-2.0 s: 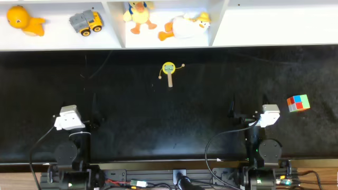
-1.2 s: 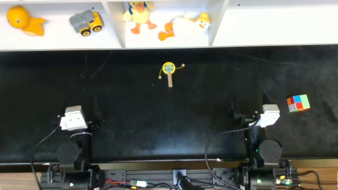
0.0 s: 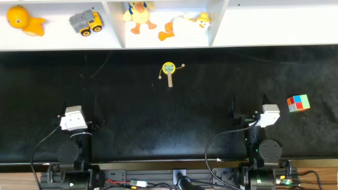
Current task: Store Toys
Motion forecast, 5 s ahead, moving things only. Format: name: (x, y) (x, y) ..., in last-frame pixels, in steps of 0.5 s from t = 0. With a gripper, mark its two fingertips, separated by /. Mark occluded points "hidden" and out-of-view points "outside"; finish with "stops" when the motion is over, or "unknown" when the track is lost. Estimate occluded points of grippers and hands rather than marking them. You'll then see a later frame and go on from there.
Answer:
robot's right gripper: (236, 94)/(265, 94) (236, 94)/(265, 94) (236, 94)/(265, 94) (236, 94)/(265, 94) (235, 92)/(263, 92) (226, 91)/(255, 90) (212, 103)/(240, 98) (200, 104)/(227, 100) (196, 105)/(224, 104) (185, 109)/(212, 106) (177, 99)/(204, 98)

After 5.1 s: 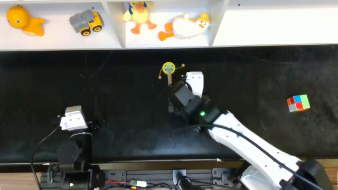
robot's right gripper: (177, 98)/(203, 97) (169, 91)/(196, 90) (165, 89)/(190, 87) (161, 86)/(186, 84) (160, 83)/(185, 82) (162, 80)/(187, 79) (162, 83)/(186, 82) (161, 86)/(185, 84) (161, 86)/(185, 83) (161, 85)/(184, 82) (165, 83)/(186, 80)

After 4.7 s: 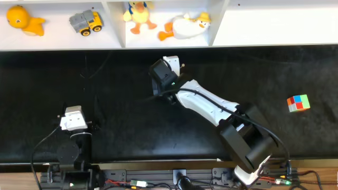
yellow rattle drum: (170, 71) (170, 71) (170, 71) (170, 72) (172, 73) (173, 74) hidden hidden hidden hidden (252, 77)
robot's right gripper: (162, 84)/(185, 81) (165, 83)/(186, 81) (165, 83)/(181, 81) (170, 83)/(173, 83) (170, 87)/(173, 86) (178, 92)/(181, 91) (188, 98)/(191, 97) (211, 103)/(214, 103) (229, 107)/(232, 108) (245, 103)/(248, 103) (248, 91)/(251, 91)

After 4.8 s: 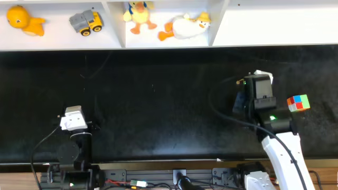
yellow rattle drum: (252, 82) (252, 68) (252, 55) (249, 41) (246, 30) (242, 25) (239, 15) (234, 13) (233, 15) (232, 19) (232, 22)
robot's right gripper: (247, 99)/(251, 100) (247, 77)/(251, 77) (253, 67)/(256, 67) (250, 53)/(254, 53) (246, 44)/(249, 43) (241, 42)/(244, 42) (240, 31)/(243, 30) (235, 30)/(238, 30) (233, 31)/(237, 30) (233, 35)/(236, 35) (232, 36)/(237, 35)

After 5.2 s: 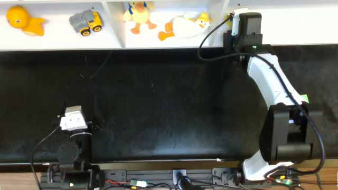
robot's right gripper: (232, 36)/(238, 35) (229, 39)/(240, 37) (226, 52)/(241, 49) (227, 69)/(248, 66) (233, 90)/(261, 92) (244, 98)/(271, 105) (243, 99)/(271, 104) (254, 101)/(283, 105) (269, 109)/(298, 115) (278, 121)/(308, 124) (292, 131)/(324, 133)

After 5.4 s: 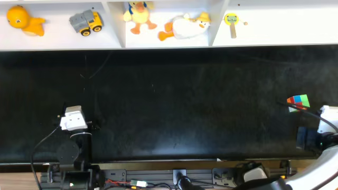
robot's right gripper: (299, 136)/(330, 137) (302, 131)/(332, 131) (308, 115)/outside (311, 106)/outside (296, 112)/(323, 108) (291, 108)/(318, 102) (291, 107)/(317, 103) (287, 108)/(311, 104) (288, 107)/(306, 104) (293, 107)/(306, 105) (294, 107)/(307, 105)

